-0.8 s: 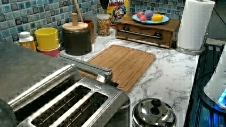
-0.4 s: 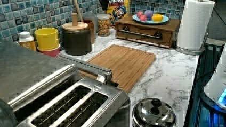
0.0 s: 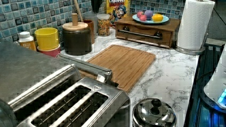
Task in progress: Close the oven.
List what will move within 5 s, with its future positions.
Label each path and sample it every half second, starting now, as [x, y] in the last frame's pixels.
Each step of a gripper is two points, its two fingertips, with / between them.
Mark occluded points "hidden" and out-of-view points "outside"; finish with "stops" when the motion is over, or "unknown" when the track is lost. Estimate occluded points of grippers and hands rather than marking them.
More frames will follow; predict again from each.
toaster oven door with gray handle: [78, 73] [78, 73] [78, 73] [78, 73] [78, 73] [78, 73] [78, 73] [78, 72] [77, 70] [73, 66] [68, 62]
black robot gripper: [94, 13]/[96, 13] [98, 21]/[100, 22] [102, 30]/[103, 31] [100, 43]/[102, 44] [94, 60]/[96, 61] [88, 64]/[91, 66] [85, 69]/[87, 71] [86, 69]/[88, 71] [83, 66]/[85, 67] [77, 60]/[80, 62] [71, 54]/[73, 55]

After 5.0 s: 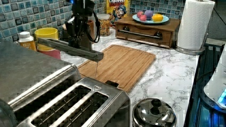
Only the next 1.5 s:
toaster oven door with gray handle: [68, 62] [58, 62] [53, 63] [52, 63]
black robot gripper: [71, 54]/[73, 55] [64, 51]/[67, 52] [52, 47]/[56, 48] [55, 30]/[58, 31]

